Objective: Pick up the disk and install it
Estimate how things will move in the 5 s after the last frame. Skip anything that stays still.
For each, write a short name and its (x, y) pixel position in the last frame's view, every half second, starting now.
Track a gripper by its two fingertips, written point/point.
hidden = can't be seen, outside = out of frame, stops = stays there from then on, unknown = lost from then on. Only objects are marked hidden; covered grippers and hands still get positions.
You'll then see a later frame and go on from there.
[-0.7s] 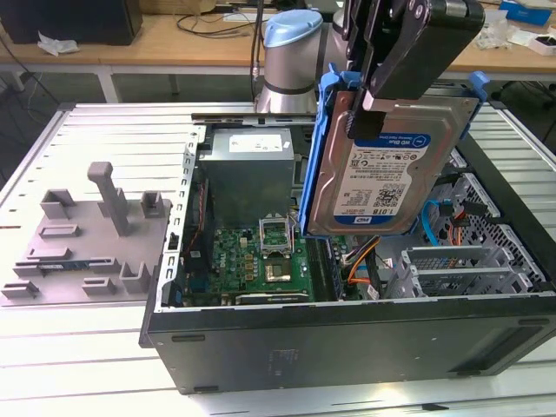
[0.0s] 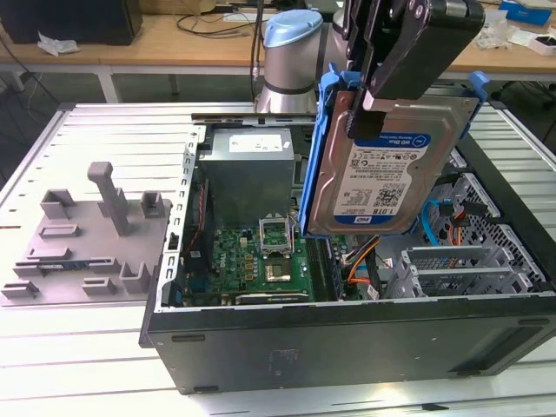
hard disk in blue caddy: (381, 160) (381, 159) (382, 158) (383, 159) (387, 160) (390, 161) (396, 160) stops
gripper: (348, 113)/(356, 134) (347, 112)/(355, 132) (348, 112)/(356, 132) (350, 113)/(358, 135) (352, 115)/(361, 136) (356, 115)/(364, 137) (360, 116)/(369, 138) stops

